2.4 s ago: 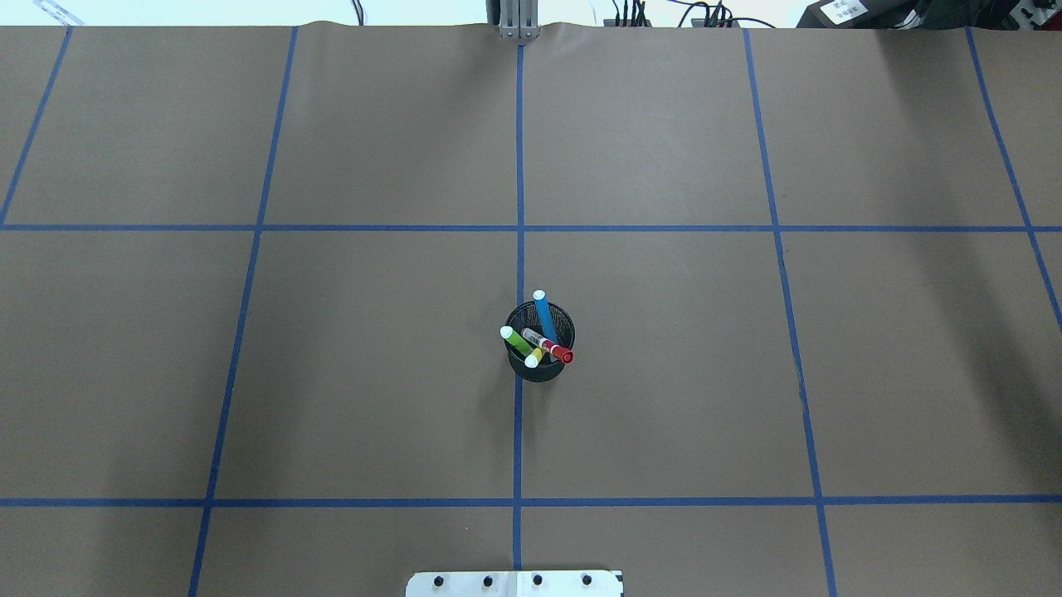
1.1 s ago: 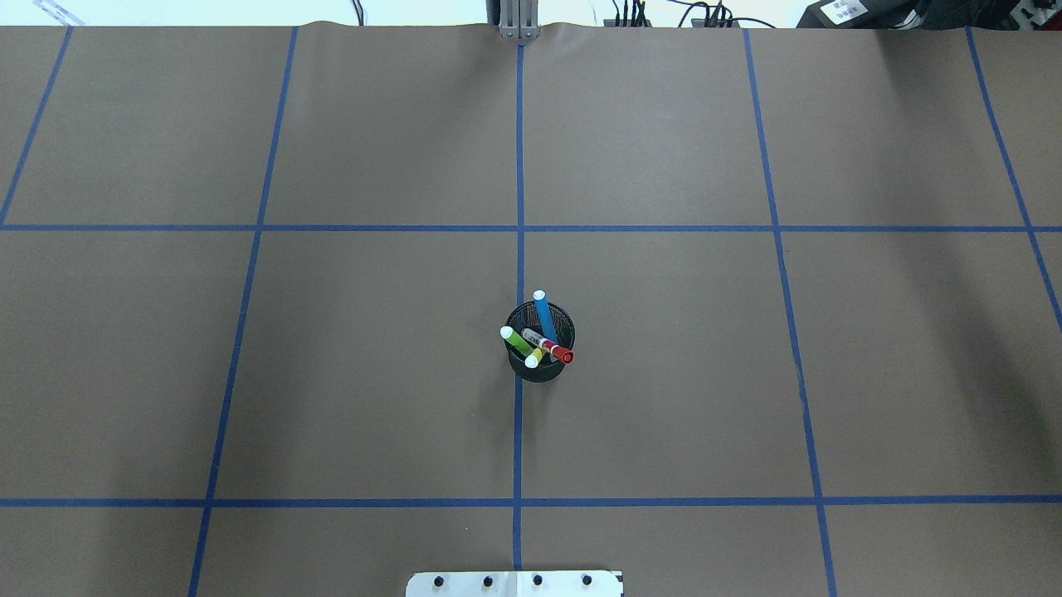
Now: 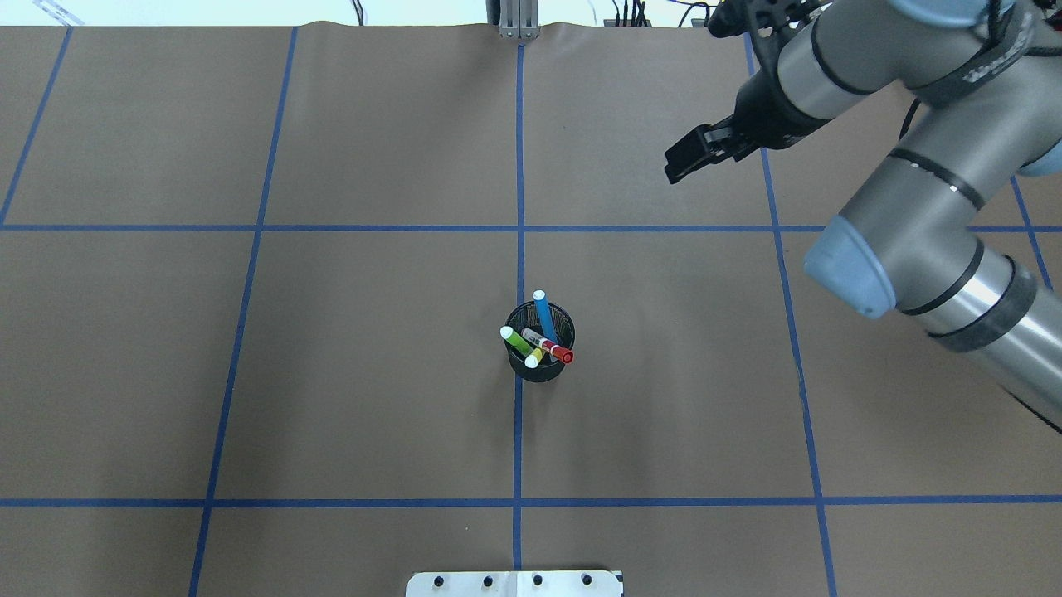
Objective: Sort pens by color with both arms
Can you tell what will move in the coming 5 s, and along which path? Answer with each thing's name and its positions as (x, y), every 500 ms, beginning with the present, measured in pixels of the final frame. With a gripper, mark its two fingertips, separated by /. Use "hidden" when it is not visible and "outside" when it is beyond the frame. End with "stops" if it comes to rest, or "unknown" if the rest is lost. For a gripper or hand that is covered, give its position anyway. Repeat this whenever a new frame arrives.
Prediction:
robot's right gripper: (674, 175)/(733, 154) (566, 218)/(628, 196) (510, 235)/(572, 217) (516, 264)/(572, 248) (525, 284)/(575, 269) (516, 301)/(566, 285) (520, 306)/(562, 292) (525, 305)/(556, 295) (526, 303)/(553, 294) (530, 302)/(551, 295) (533, 301)/(545, 297)

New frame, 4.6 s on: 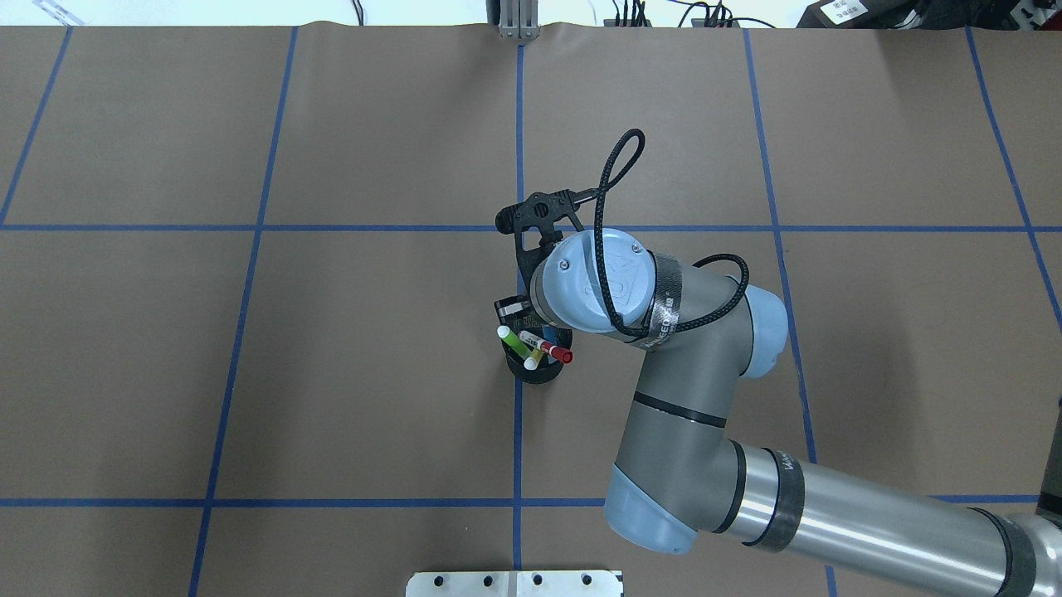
blue marker: (546, 323) (546, 322) (544, 316) (574, 254) (601, 213) (597, 183) (590, 190) (588, 223) (580, 246) (560, 263) (538, 269)
robot's left gripper: outside outside outside outside (55, 206)/(113, 195) (253, 223)/(320, 197) (362, 214)/(437, 186) (407, 207)/(482, 179) (409, 206)/(484, 178) (409, 207)/(484, 179) (428, 219)/(501, 193)
robot's right gripper: (531, 302)/(549, 296) (533, 300)/(545, 296) (533, 267)/(546, 263) (562, 214)/(576, 211) (599, 163)/(612, 162) (594, 136)/(607, 136) (576, 148)/(588, 148) (576, 195)/(588, 194) (574, 221)/(586, 220) (562, 214)/(600, 209) (603, 130)/(664, 128)

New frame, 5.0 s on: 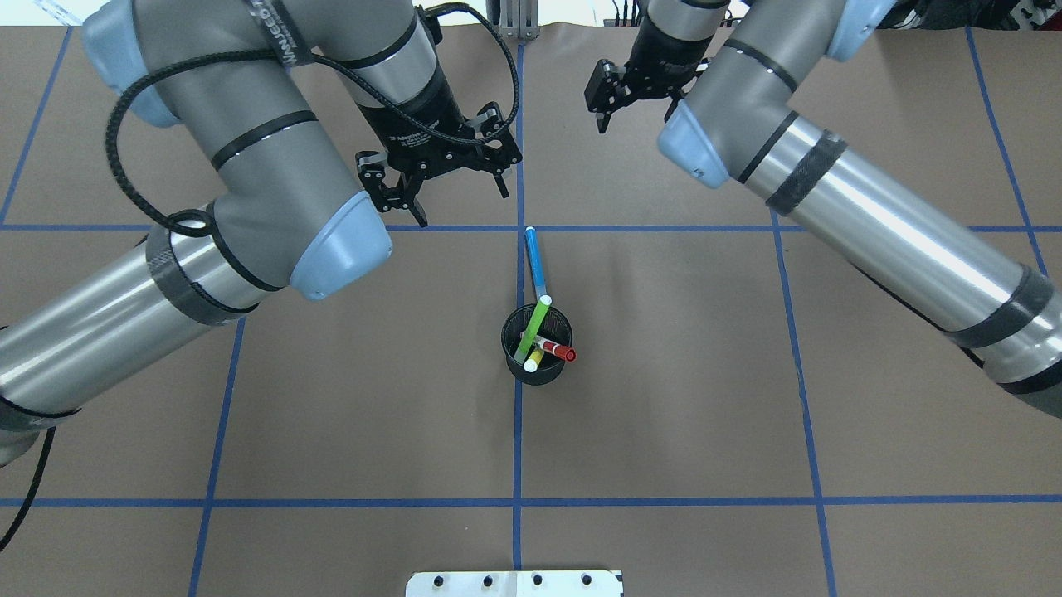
robot's left gripper: (426, 219)/(500, 193) (474, 234)/(540, 207) (491, 275)/(551, 248) (507, 329)/(565, 306) (530, 334)/(587, 313) (542, 331)/(596, 311) (546, 344)/(593, 326) (550, 353)/(591, 337) (554, 359)/(588, 346) (556, 359)/(584, 348) (556, 359)/(579, 350)
robot's right gripper: (600, 133)/(662, 130) (664, 95)/(727, 97) (677, 101)/(740, 104) (673, 112)/(736, 116) (669, 119)/(732, 123) (669, 124)/(733, 128) (667, 126)/(731, 129) (664, 131)/(728, 133) (662, 134)/(725, 137) stops

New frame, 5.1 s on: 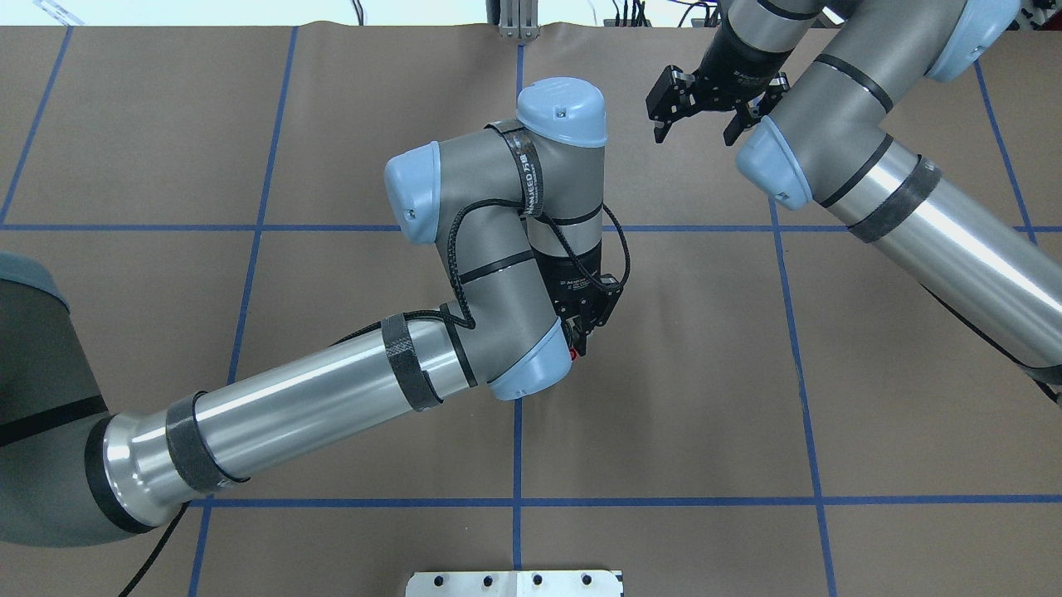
white marker with red cap: (548, 348) (552, 347) (557, 347) (568, 350) (568, 319) (568, 283) (542, 199) (502, 150) (466, 155) (477, 183) (490, 205)
robot's left gripper: (556, 359)/(577, 351) (557, 359)/(572, 354) (562, 360)/(575, 355) (569, 364)/(583, 359) (581, 364)/(597, 358) (567, 295)/(584, 288) (522, 172)/(539, 166) (471, 131)/(486, 126) (453, 152)/(466, 149) (466, 176)/(479, 173) (482, 190)/(496, 188)
robot's right gripper: (659, 139)/(722, 142) (658, 142)/(721, 144) (658, 145)/(721, 146) (659, 148)/(722, 150) (657, 154)/(720, 155) (657, 155)/(720, 156) (658, 157)/(721, 158) (661, 158)/(723, 159) stops

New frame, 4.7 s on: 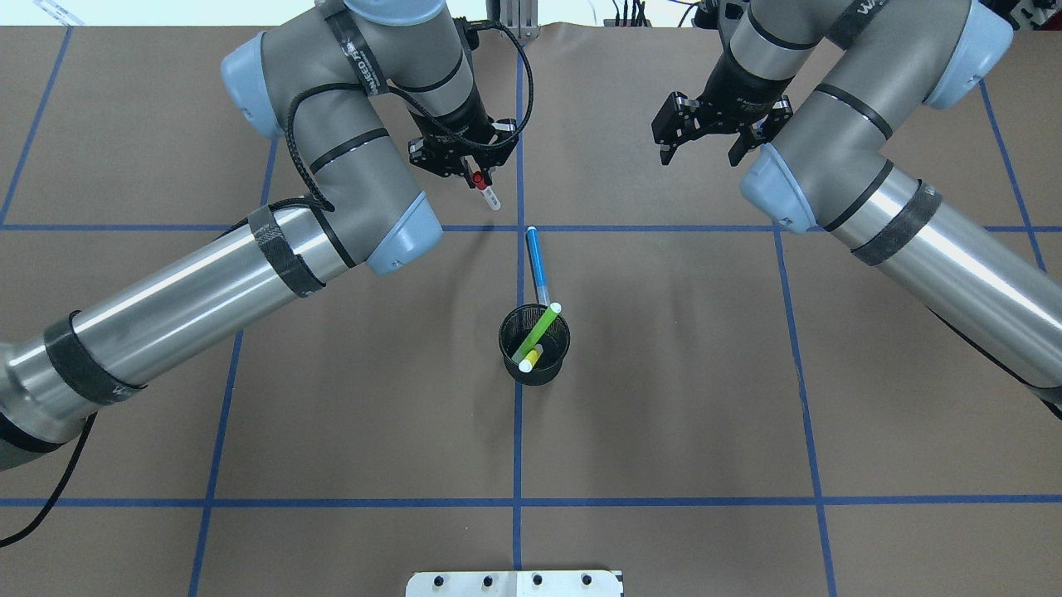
white marker with red cap: (484, 187) (493, 216) (458, 262) stops
robot's left gripper: (474, 182)/(487, 180) (484, 194)/(498, 192) (485, 195)/(504, 192) (453, 192)/(488, 186) (385, 208)/(423, 207) (345, 201)/(383, 200) (310, 186)/(350, 187) (302, 181)/(342, 183) stops
robot's right gripper: (665, 161)/(727, 162) (666, 162)/(729, 163) (666, 162)/(729, 163) (646, 155)/(710, 160) (588, 162)/(653, 181) (551, 183)/(610, 218) (517, 249)/(569, 291) (530, 291)/(581, 332) (538, 295)/(585, 334) (545, 298)/(584, 332) (539, 299)/(574, 331)

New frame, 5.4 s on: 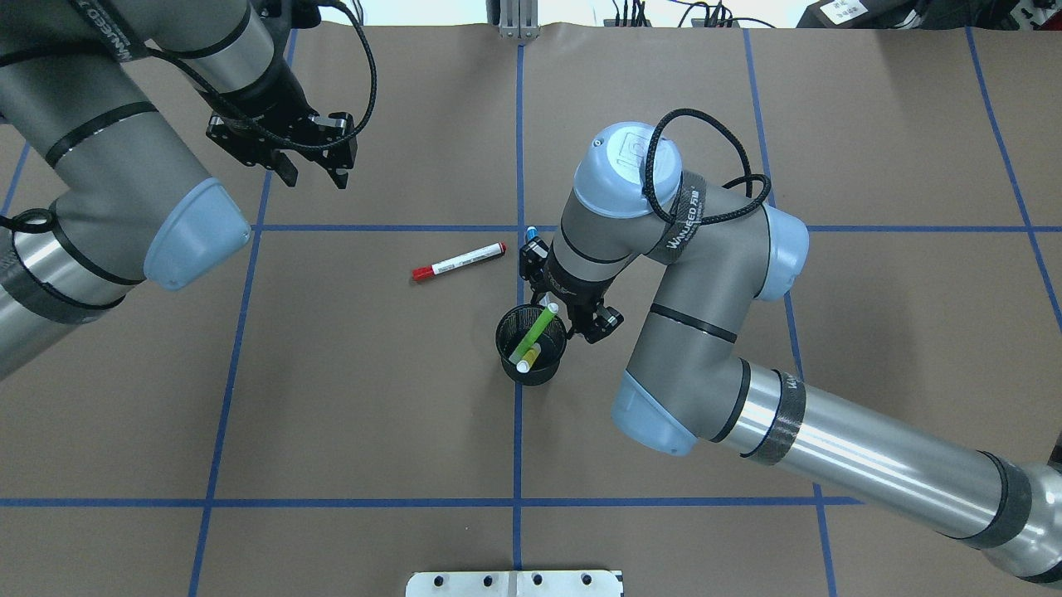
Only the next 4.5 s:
green marker: (533, 333) (533, 333) (533, 333) (535, 332) (536, 331) (533, 329) (526, 323) (534, 279) (534, 243) (506, 207)
robot's left gripper: (298, 180)/(342, 182) (284, 173)/(350, 176) (277, 170)/(352, 173) (277, 169)/(352, 173) (277, 170)/(352, 173) (277, 170)/(352, 173) (277, 170)/(352, 174) (276, 172)/(351, 176) (270, 175)/(345, 179) (246, 188)/(323, 193)
robot's right gripper: (538, 301)/(570, 332) (536, 301)/(567, 332) (537, 303)/(564, 330) (543, 307)/(562, 326) (549, 312)/(557, 321) (545, 311)/(553, 320) (546, 294)/(555, 304) (558, 255)/(566, 266) (554, 211)/(563, 222) (512, 167)/(522, 176)

